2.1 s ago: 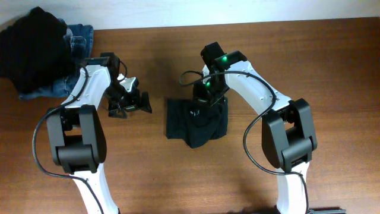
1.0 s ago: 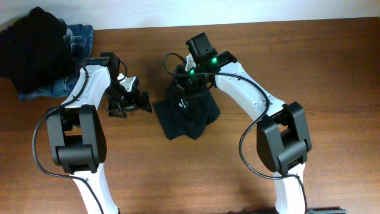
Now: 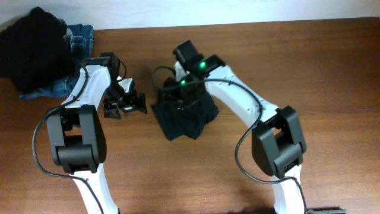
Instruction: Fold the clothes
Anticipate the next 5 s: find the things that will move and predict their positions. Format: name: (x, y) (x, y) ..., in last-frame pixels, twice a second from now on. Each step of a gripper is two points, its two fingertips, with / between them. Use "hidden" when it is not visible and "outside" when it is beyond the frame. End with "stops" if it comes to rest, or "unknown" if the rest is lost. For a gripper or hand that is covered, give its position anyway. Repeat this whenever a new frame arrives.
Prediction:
black garment with white logos: (185, 114) (185, 114) (185, 114) (185, 114) (185, 114) (180, 115) (174, 116) (172, 118) (174, 118) stops
robot's right gripper: (161, 100)/(173, 103) (193, 96)/(210, 94) (172, 114)/(187, 107) (174, 117)/(184, 112) (181, 114)/(181, 114) (174, 111)/(174, 111) (162, 123)/(162, 123) (156, 126)/(160, 124) (160, 126)/(166, 123) (169, 121)/(176, 117) (161, 133)/(161, 133)

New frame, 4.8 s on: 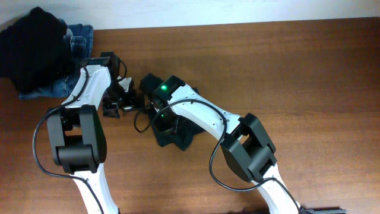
robot's left gripper: (120, 117)/(145, 112) (118, 117)/(143, 112) (120, 117)/(144, 113) (115, 113)/(141, 108) (135, 115)/(154, 111) (166, 115)/(166, 115) (165, 127)/(165, 127) (164, 131)/(164, 131) (159, 131)/(159, 131) (154, 131)/(154, 131) (151, 129)/(152, 129)
robot's right gripper: (167, 130)/(168, 130) (151, 139)/(151, 139) (164, 124)/(164, 124) (215, 79)/(215, 79) (207, 93)/(207, 93) (205, 94)/(205, 94) (197, 96)/(198, 96) (198, 98)/(198, 98) (196, 99)/(196, 99) (191, 102)/(191, 102) (188, 117)/(189, 117)

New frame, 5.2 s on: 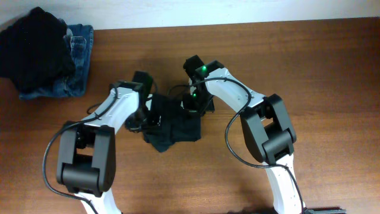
black garment with white logos: (172, 121) (172, 121) (172, 121) (172, 121) (172, 121) (172, 121) (170, 121) (162, 123) (153, 124) (150, 124) (150, 125)
robot's left gripper: (146, 130)/(147, 130) (124, 132)/(124, 132) (136, 115)/(136, 115) (162, 107)/(162, 107) (160, 116)/(160, 116) (157, 118)/(157, 118) (150, 120)/(150, 120) (133, 124)/(133, 124) (125, 119)/(125, 119) (131, 119)/(131, 119) (146, 120)/(146, 120)
robot's right gripper: (191, 116)/(191, 116) (193, 116)/(193, 116) (193, 115)/(193, 115) (193, 115)/(193, 115) (193, 115)/(193, 115) (193, 115)/(193, 115) (193, 115)/(193, 115) (195, 115)/(195, 115) (196, 115)/(196, 115) (191, 115)/(191, 115) (178, 119)/(178, 119)

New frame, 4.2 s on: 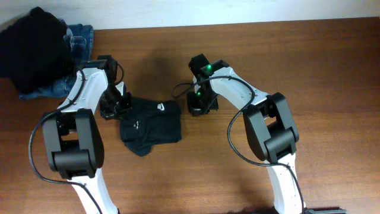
black garment with white logos: (150, 124) (150, 125) (150, 125) (150, 125) (150, 125) (150, 126) (151, 126) (157, 125) stops
robot's left gripper: (127, 120)/(127, 120) (137, 118)/(137, 118) (154, 122)/(154, 122) (153, 130)/(153, 130) (151, 131)/(152, 131) (151, 132)/(151, 132) (149, 132)/(149, 132) (136, 136)/(136, 136) (135, 134)/(135, 134) (154, 126)/(154, 126) (158, 137)/(158, 137)
robot's right gripper: (194, 114)/(194, 114) (184, 117)/(184, 117) (177, 119)/(177, 119) (177, 119)/(177, 119) (172, 127)/(172, 126) (169, 134)/(169, 134) (175, 135)/(175, 135) (183, 133)/(183, 133) stops

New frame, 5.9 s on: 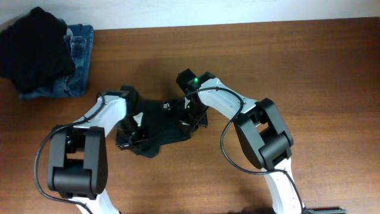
black garment with white logos: (156, 125) (157, 125) (157, 125) (159, 125) (163, 125) stops
robot's left gripper: (141, 151)/(141, 151) (127, 157)/(127, 157) (125, 126)/(125, 126) (141, 109)/(141, 109) (152, 107)/(152, 107) (155, 112)/(155, 112) (157, 111)/(157, 111) (157, 111)/(157, 111) (154, 110)/(154, 110) (140, 109)/(140, 109) (132, 109)/(132, 109)
robot's right gripper: (184, 133)/(184, 133) (184, 133)/(184, 133) (183, 132)/(184, 132) (184, 132)/(184, 132) (194, 118)/(194, 118) (180, 92)/(181, 92) (177, 95)/(178, 95) (179, 98)/(180, 98) (182, 103)/(183, 103) stops

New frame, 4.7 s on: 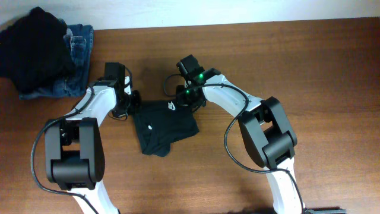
black garment with white logos: (164, 125) (165, 125) (167, 125) (167, 125) (167, 125) (167, 125) (168, 124) (170, 124) (171, 123) (173, 124) (174, 124)
robot's left gripper: (136, 109)/(136, 109) (128, 105)/(128, 105) (119, 112)/(129, 109) (117, 125)/(135, 119) (130, 135)/(147, 128) (134, 132)/(151, 126) (140, 129)/(155, 122) (143, 128)/(158, 122) (136, 128)/(148, 120) (148, 127)/(156, 119) (152, 132)/(159, 123)
robot's right gripper: (183, 103)/(183, 103) (185, 103)/(185, 103) (194, 100)/(199, 100) (211, 98)/(224, 100) (209, 96)/(233, 101) stops

